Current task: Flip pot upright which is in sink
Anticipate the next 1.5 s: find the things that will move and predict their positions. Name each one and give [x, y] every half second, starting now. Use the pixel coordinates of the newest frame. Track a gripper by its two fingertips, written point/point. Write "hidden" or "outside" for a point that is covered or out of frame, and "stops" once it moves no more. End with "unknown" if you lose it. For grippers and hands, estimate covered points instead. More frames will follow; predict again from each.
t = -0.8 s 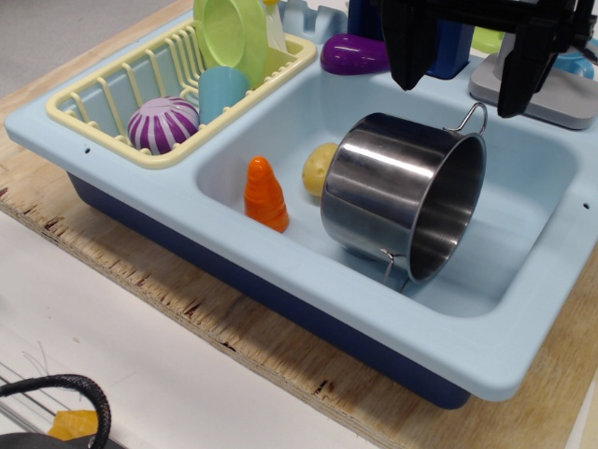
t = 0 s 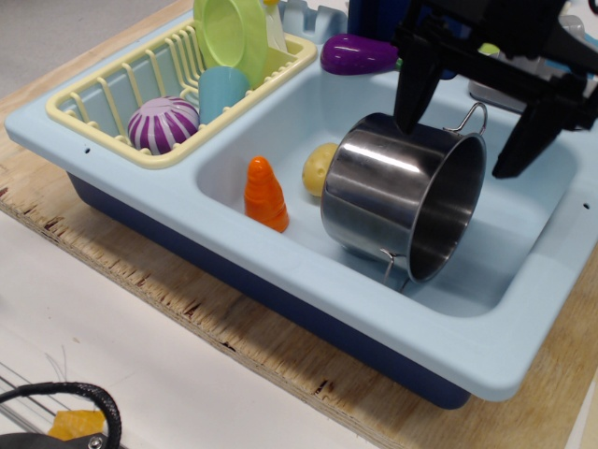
steel pot: [404, 196] [404, 196] [402, 195] [435, 199]
black robot gripper: [405, 133]/[498, 177] [398, 155]/[487, 201] [385, 142]/[460, 178] [370, 157]/[410, 174]

